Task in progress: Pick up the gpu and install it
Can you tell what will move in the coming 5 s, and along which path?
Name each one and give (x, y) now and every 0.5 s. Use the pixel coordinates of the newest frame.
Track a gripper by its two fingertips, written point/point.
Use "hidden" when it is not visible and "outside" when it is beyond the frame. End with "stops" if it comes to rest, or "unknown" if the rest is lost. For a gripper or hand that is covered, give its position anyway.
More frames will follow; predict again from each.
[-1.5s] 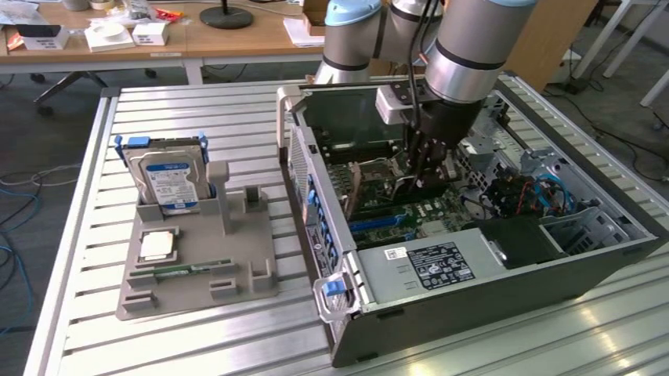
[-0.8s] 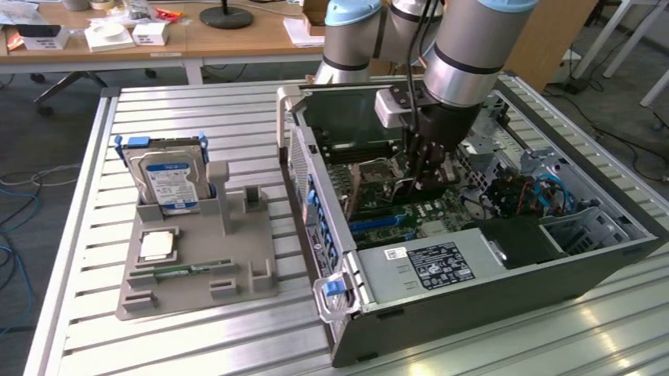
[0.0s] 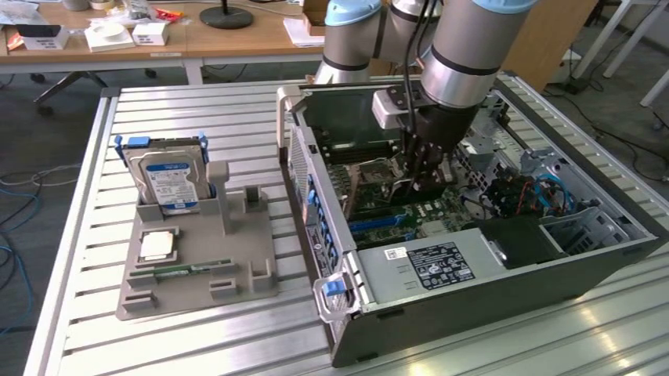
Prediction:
gripper: (409, 184)/(413, 193) (408, 187)/(412, 195) (407, 187)/(411, 196) (405, 188)/(409, 196) (405, 188)/(409, 196) (403, 188)/(407, 196) (400, 189)/(404, 197) (399, 189)/(403, 197) stops

